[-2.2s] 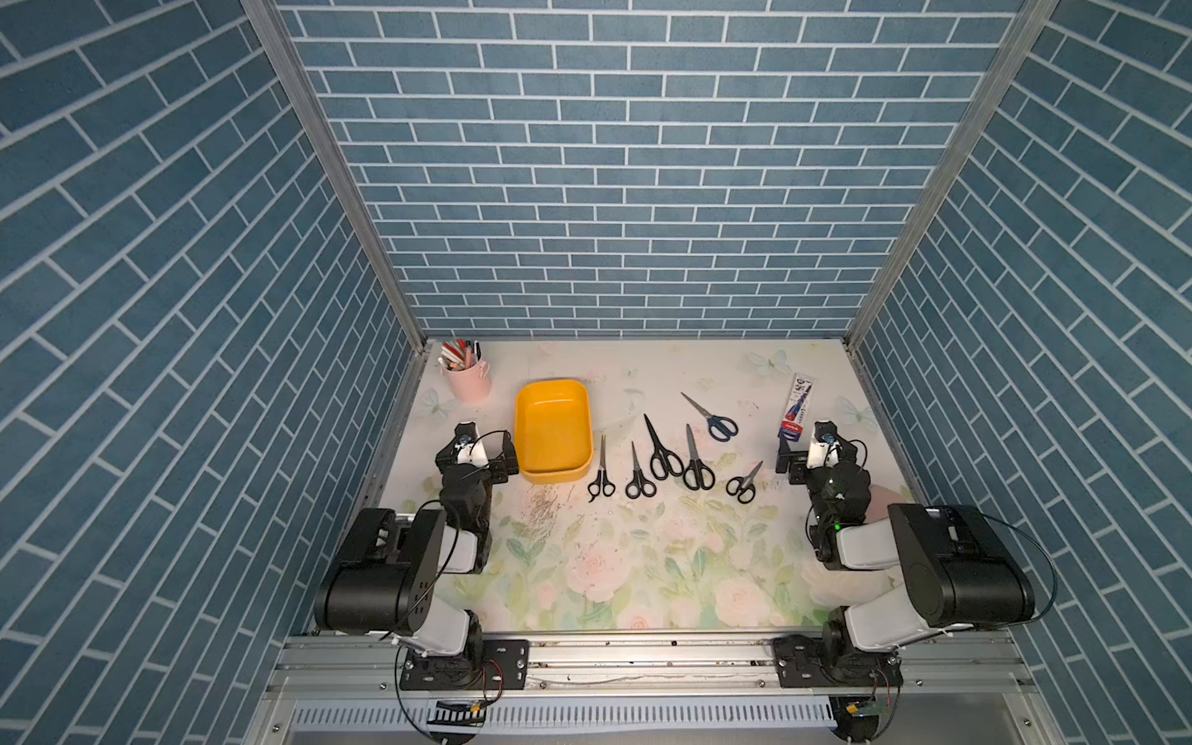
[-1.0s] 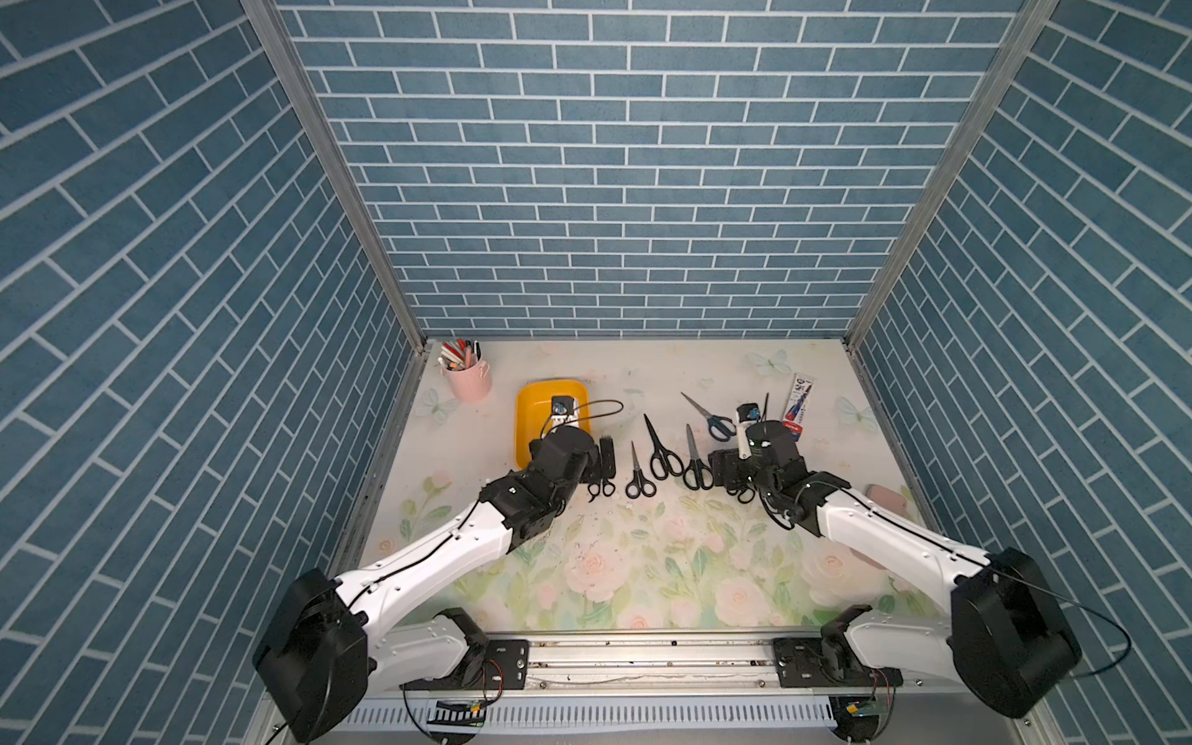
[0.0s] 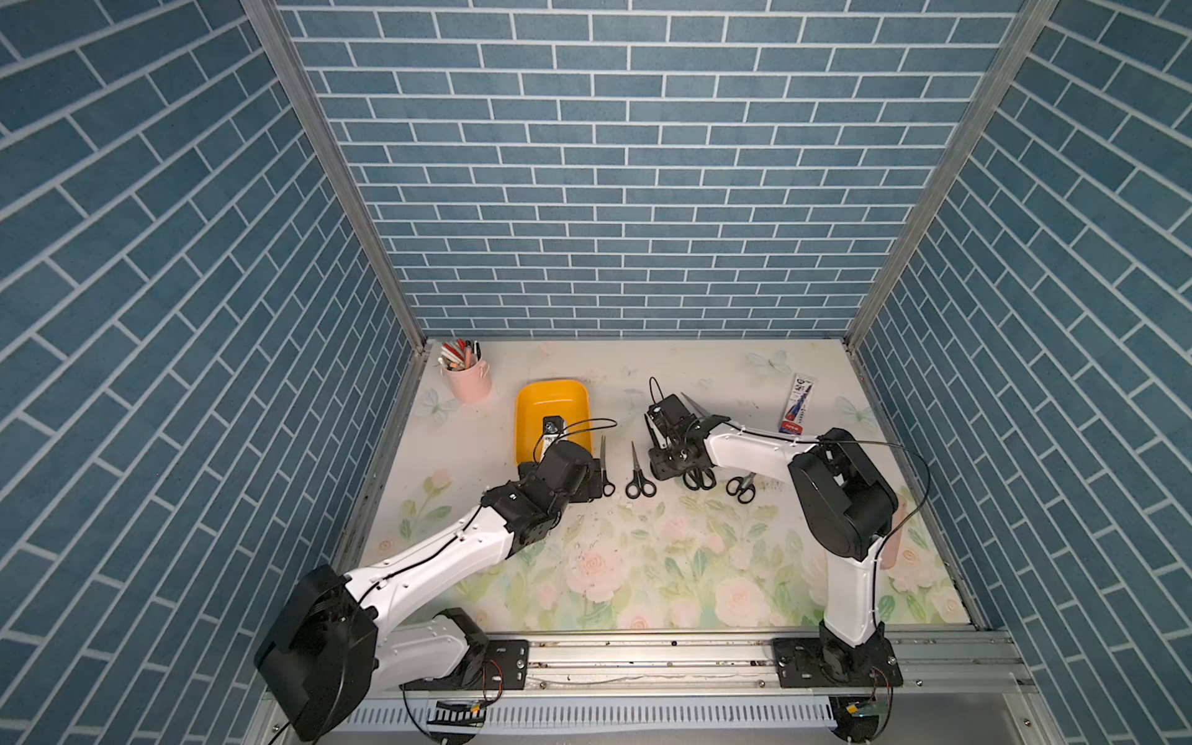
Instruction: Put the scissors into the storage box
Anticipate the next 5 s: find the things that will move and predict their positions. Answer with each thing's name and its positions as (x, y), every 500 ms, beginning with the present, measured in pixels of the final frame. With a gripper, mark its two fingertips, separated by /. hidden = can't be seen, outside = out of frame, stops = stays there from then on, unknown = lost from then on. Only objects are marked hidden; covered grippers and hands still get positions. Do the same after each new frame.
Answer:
large all-black scissors: (661, 453) (652, 432) (621, 412) (534, 406) (557, 438) stops
left gripper: (568, 473)/(596, 475) (537, 461)/(567, 458) (510, 454)/(541, 448) (498, 468)/(528, 459) (502, 471)/(531, 462) (533, 467)/(562, 461) (554, 469)/(584, 463) stops
right gripper: (654, 458)/(672, 453) (649, 440)/(662, 435) (622, 422)/(631, 418) (537, 418)/(546, 415) (565, 448)/(576, 443) (612, 460)/(634, 453) (636, 474)/(663, 465) (629, 482)/(653, 473) (628, 478)/(646, 473) stops

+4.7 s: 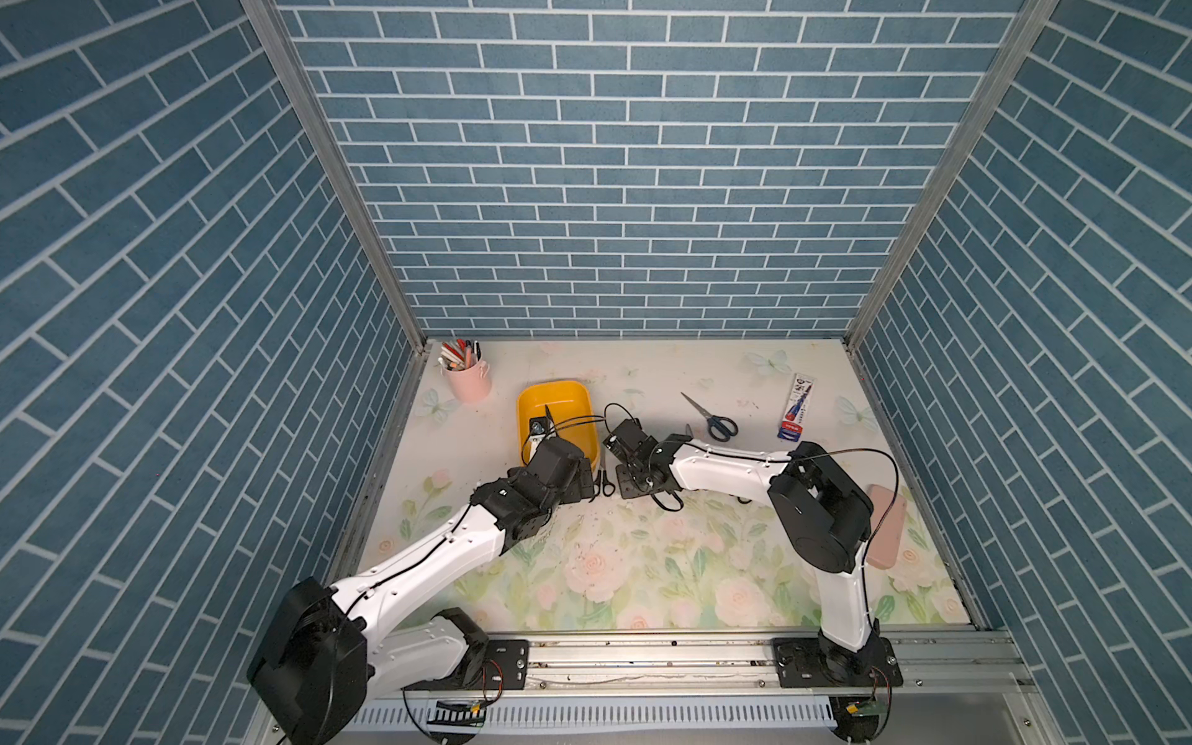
left gripper: (557, 477)/(587, 469) (554, 477)/(584, 469) (540, 478)/(571, 471) (523, 479)/(553, 468) (514, 482)/(544, 471) (511, 482)/(541, 471) (559, 468)/(588, 468) (590, 474)/(617, 479) (594, 479)/(617, 484) stops
right gripper: (629, 477)/(637, 475) (631, 480)/(638, 478) (631, 479)/(639, 477) (627, 450)/(634, 448) (594, 444)/(602, 442) (562, 445)/(574, 441) (634, 418)/(663, 412) (699, 439)/(728, 437) (712, 471)/(738, 469) stops

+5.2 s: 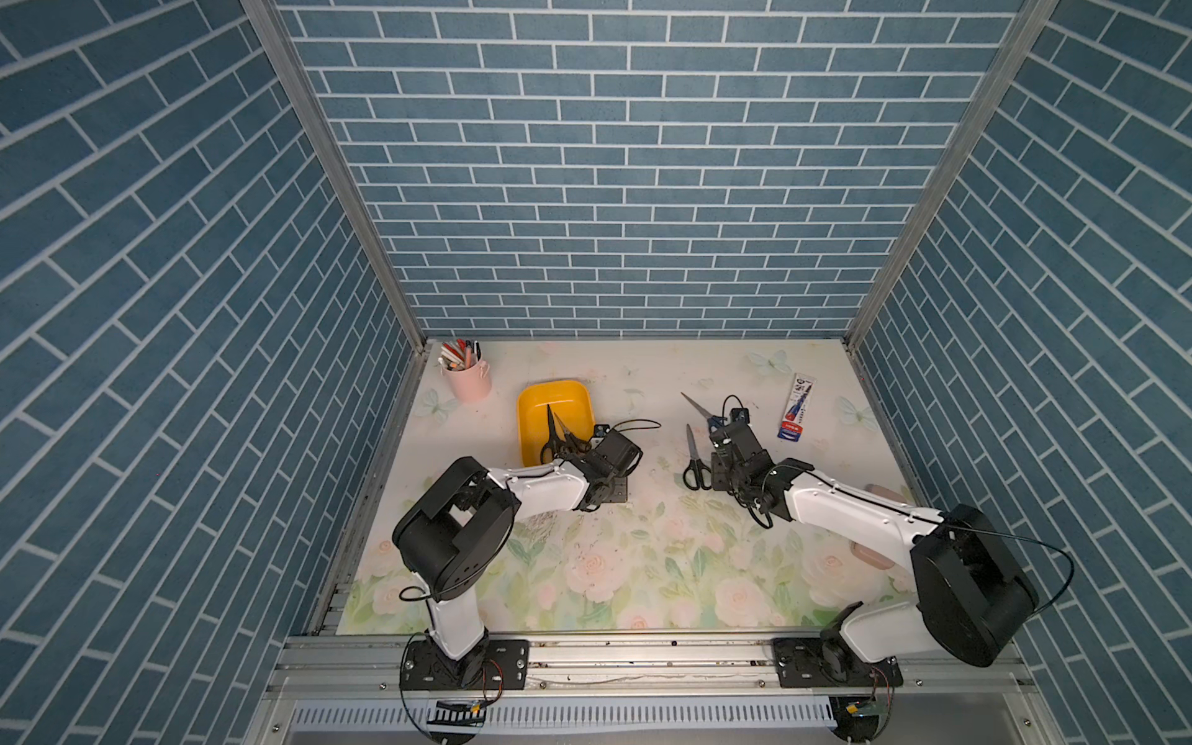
left gripper: (605, 479)/(613, 481) (615, 479)/(622, 481) (613, 456)/(641, 462) (618, 467)/(644, 473) (622, 479)/(646, 484) (637, 477)/(646, 481) (639, 475)/(646, 479) (636, 465)/(651, 470) (633, 456)/(658, 464) (636, 468)/(659, 475) (641, 469)/(658, 475)

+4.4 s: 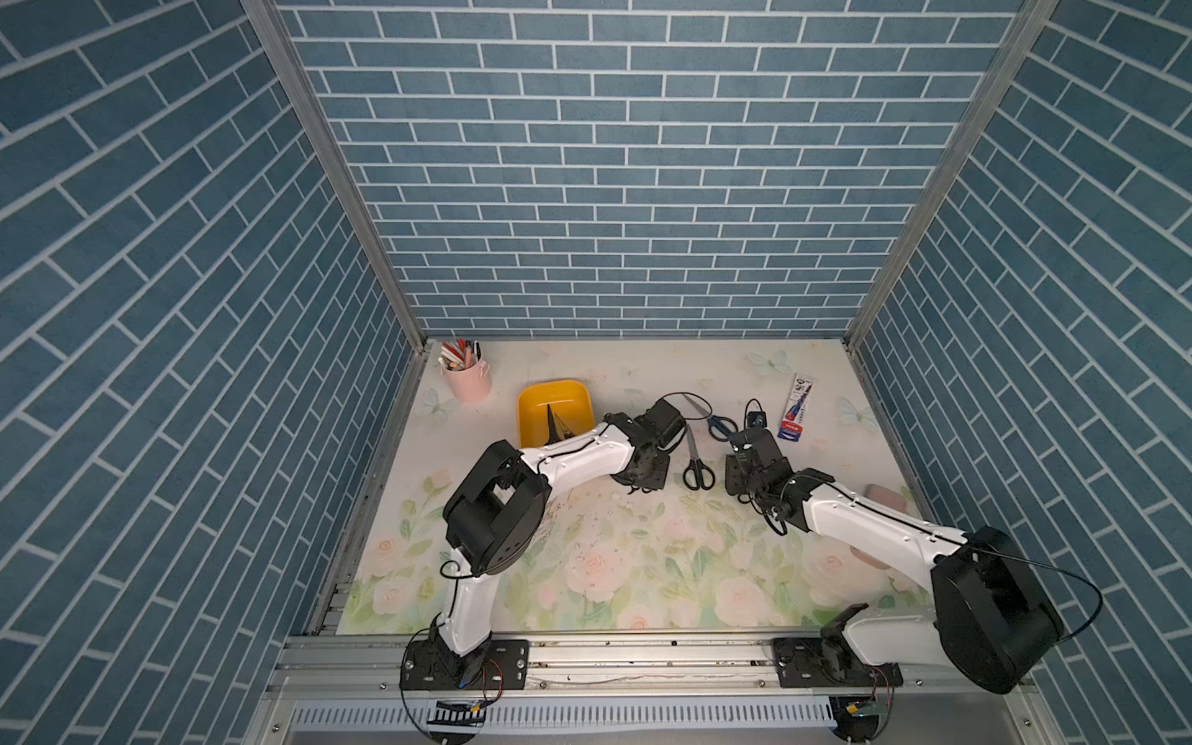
left gripper: (635, 467)/(659, 475) (640, 469)/(658, 475) (645, 470)/(656, 475) (644, 471)/(652, 475) (646, 450)/(654, 454) (625, 456)/(650, 463) (700, 451)/(727, 460) (696, 459)/(719, 467) (695, 462)/(708, 467) (689, 460)/(697, 463) (654, 433)/(661, 437)
right gripper: (728, 475)/(754, 473) (729, 475)/(755, 474) (730, 475)/(756, 475) (730, 475)/(756, 475) (730, 475)/(756, 475) (727, 477)/(753, 475) (773, 466)/(803, 471) (777, 470)/(807, 475) (777, 471)/(807, 476) (775, 471)/(805, 476) (765, 464)/(794, 467)

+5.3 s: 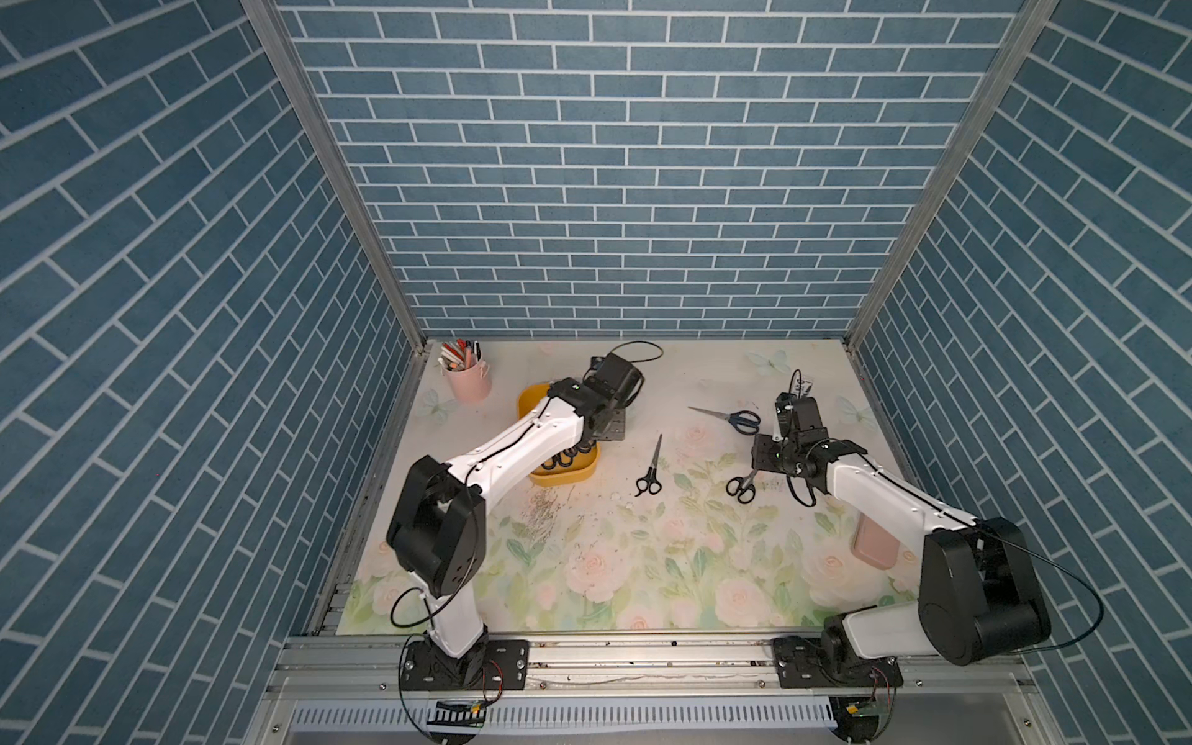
blue-handled scissors: (730, 419) (730, 419) (730, 419) (730, 419) (730, 419) (730, 419) (730, 419) (730, 419) (730, 419) (711, 423) (681, 433)
left gripper: (602, 421)/(609, 425) (557, 443)/(564, 447) (555, 441)/(563, 444) (554, 438)/(561, 442) (553, 438)/(561, 441) (550, 436)/(567, 441) (548, 434)/(572, 441) (546, 437)/(570, 444) stops
right gripper: (758, 453)/(788, 454) (743, 475)/(769, 477) (741, 477)/(759, 479) (740, 480)/(749, 482) (739, 482)/(746, 483) (733, 482)/(752, 484) (735, 476)/(763, 477) (746, 418)/(771, 412) (746, 418)/(763, 406) (725, 427)/(737, 417) (694, 437)/(701, 431)

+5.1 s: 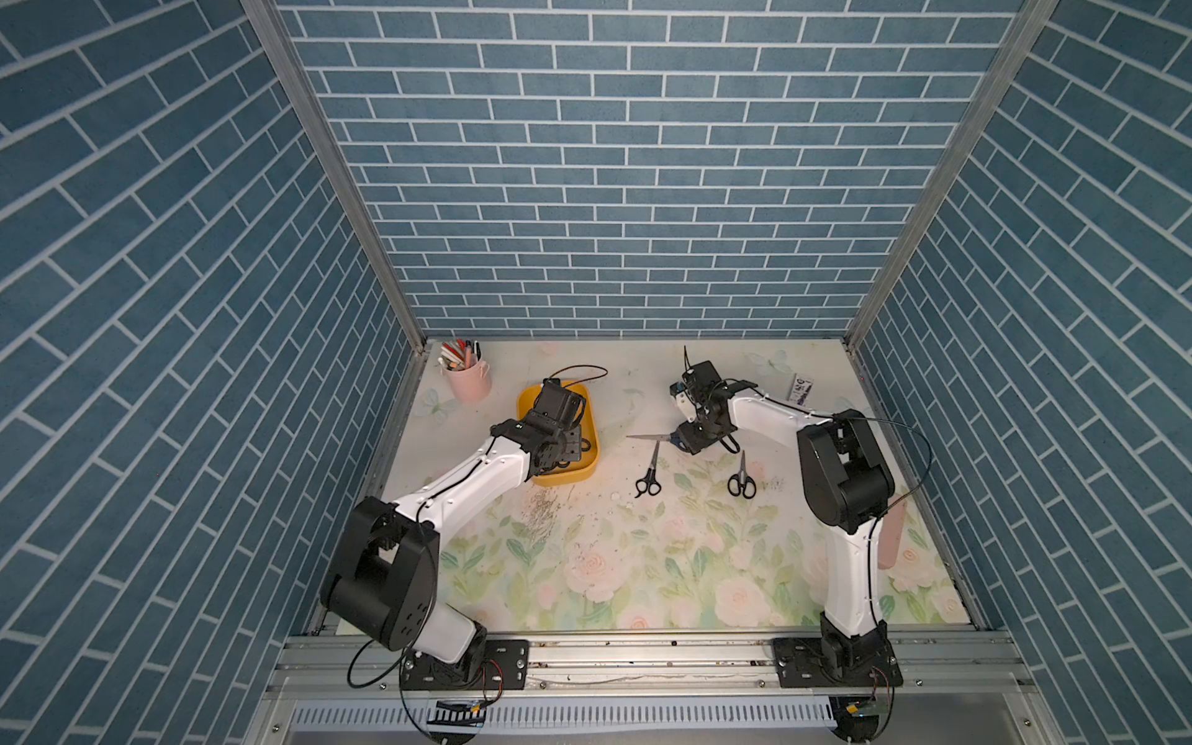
blue-handled scissors: (669, 440) (667, 447) (665, 445) (667, 436) (619, 408) (558, 418) (569, 431) stops
left gripper: (546, 445)/(570, 453) (548, 443)/(572, 451) (548, 443)/(572, 451) (542, 436)/(568, 443) (517, 436)/(547, 437) (494, 449)/(524, 443) (497, 449)/(527, 445) (535, 461)/(565, 463) (545, 470)/(575, 471) stops
right gripper: (682, 443)/(689, 438) (676, 451)/(693, 438) (674, 458)/(689, 449) (675, 451)/(682, 445) (630, 424)/(637, 419) (563, 434)/(571, 428) (569, 436)/(589, 425) (637, 473)/(663, 468) (632, 477)/(657, 471) (635, 478)/(653, 474) (649, 473)/(656, 471)

